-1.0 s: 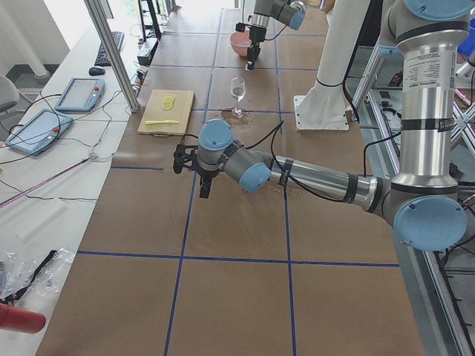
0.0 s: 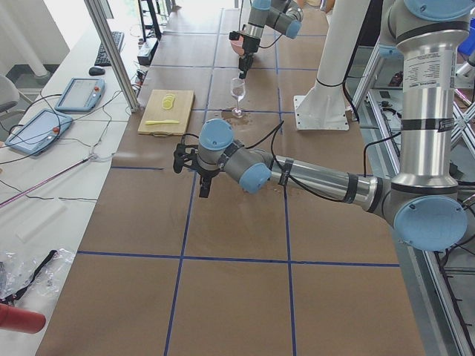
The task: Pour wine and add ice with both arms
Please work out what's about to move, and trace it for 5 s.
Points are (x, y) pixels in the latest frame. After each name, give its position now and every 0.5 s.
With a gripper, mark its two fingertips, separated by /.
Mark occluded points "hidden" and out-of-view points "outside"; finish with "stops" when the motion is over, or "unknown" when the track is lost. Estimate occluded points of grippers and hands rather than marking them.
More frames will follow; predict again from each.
clear ice cube: (240, 79) (238, 90) (237, 94) stops
robot's left gripper: (203, 193)/(206, 169) (203, 193)/(206, 170) (202, 205)/(206, 182) (201, 223)/(210, 201) (207, 234)/(217, 211) (218, 233)/(227, 209) (227, 243)/(235, 218) (228, 246)/(236, 220) (224, 242)/(232, 217) stops
robot's right gripper: (241, 80)/(243, 80) (239, 79)/(244, 78) (230, 63)/(236, 60) (222, 34)/(225, 30) (225, 13)/(224, 6) (230, 4)/outside (232, 3)/outside (233, 4)/outside (233, 7)/(232, 1) (232, 13)/(231, 7) (232, 15)/(230, 10)

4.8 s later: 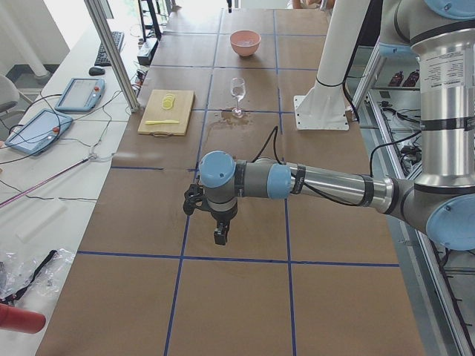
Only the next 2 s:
robot's left gripper: (224, 240)/(230, 215) (222, 244)/(228, 218) (220, 251)/(226, 226) stops

